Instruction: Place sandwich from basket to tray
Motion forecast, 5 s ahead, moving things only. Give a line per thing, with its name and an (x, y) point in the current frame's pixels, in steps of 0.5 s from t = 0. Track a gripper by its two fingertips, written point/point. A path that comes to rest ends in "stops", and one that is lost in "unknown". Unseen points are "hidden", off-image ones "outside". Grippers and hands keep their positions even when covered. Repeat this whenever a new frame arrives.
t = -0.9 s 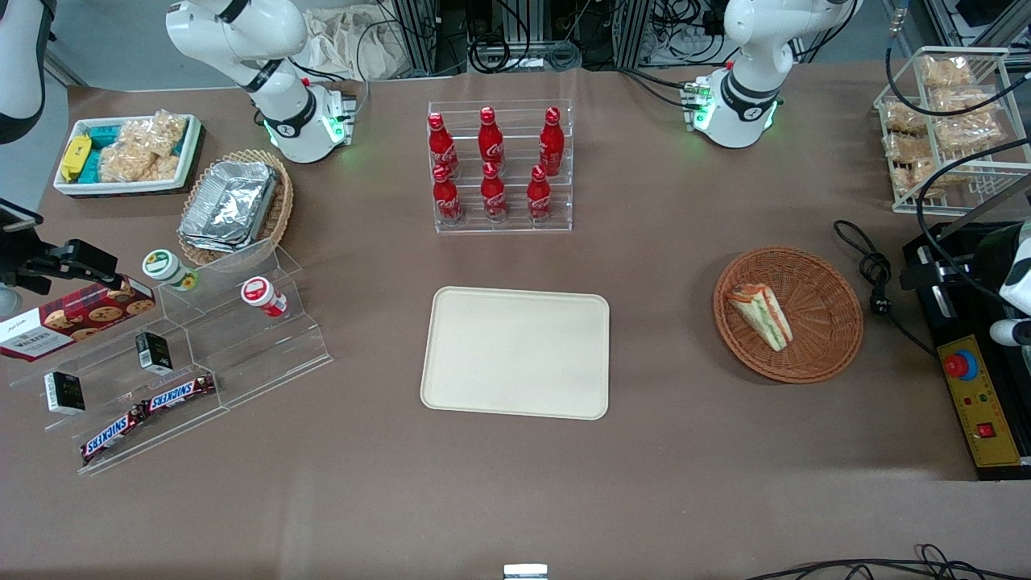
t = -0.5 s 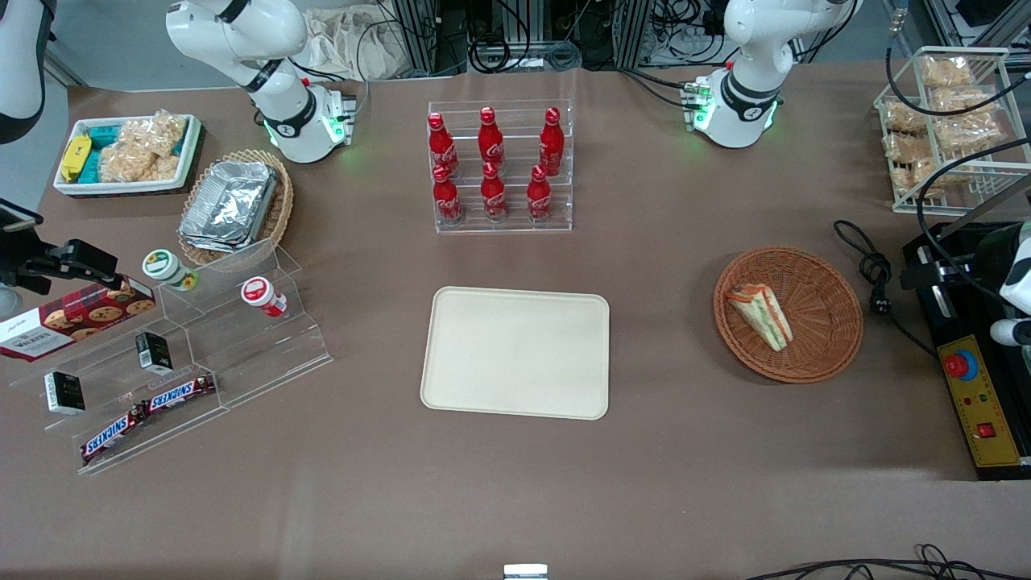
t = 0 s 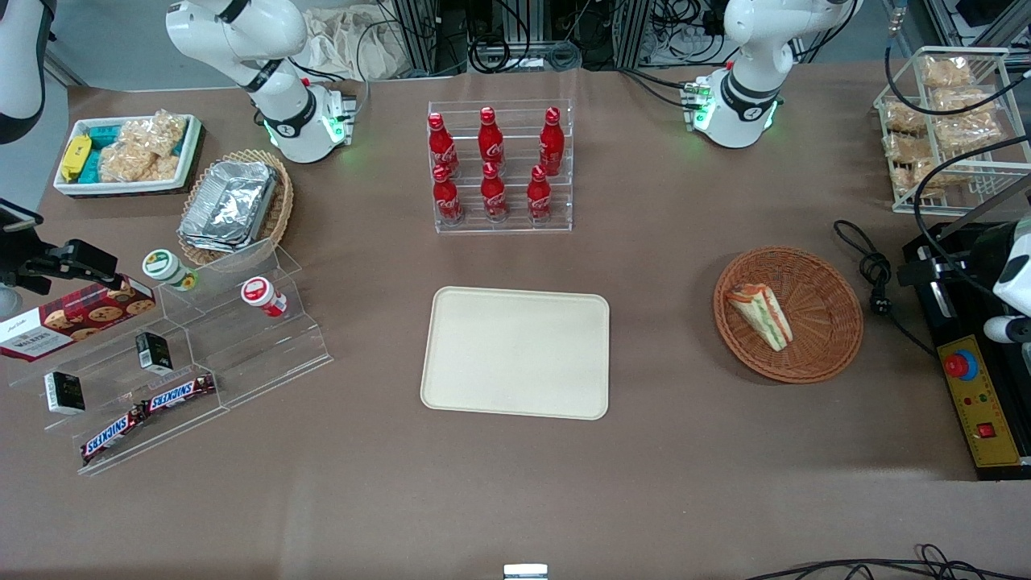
wrapped triangular sandwich: (760, 314) (760, 314) (760, 314) (760, 314) (760, 314) (760, 314) (760, 314) (771, 311) (809, 292) (710, 304) (631, 335)
gripper: (902, 283)/(965, 274) (872, 279)/(934, 272) (824, 285)/(880, 280) (784, 298)/(833, 291) (758, 310)/(802, 297) (749, 313)/(789, 298) (745, 320)/(779, 306) (765, 314)/(779, 309) (802, 289)/(811, 286) (706, 293)/(715, 293) (614, 325)/(622, 327)

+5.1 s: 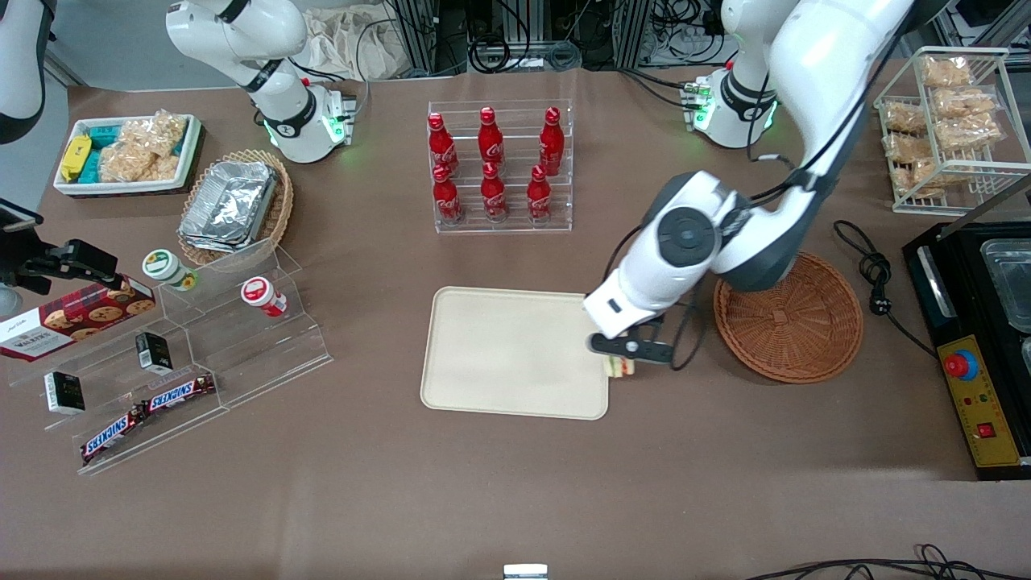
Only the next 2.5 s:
wrapped triangular sandwich: (619, 340) (586, 343) stops
gripper: (604, 329)/(612, 330) (576, 332)/(583, 334) (567, 338)/(595, 343) (616, 317)/(668, 321) (730, 305)/(791, 305) (808, 279)/(874, 270)

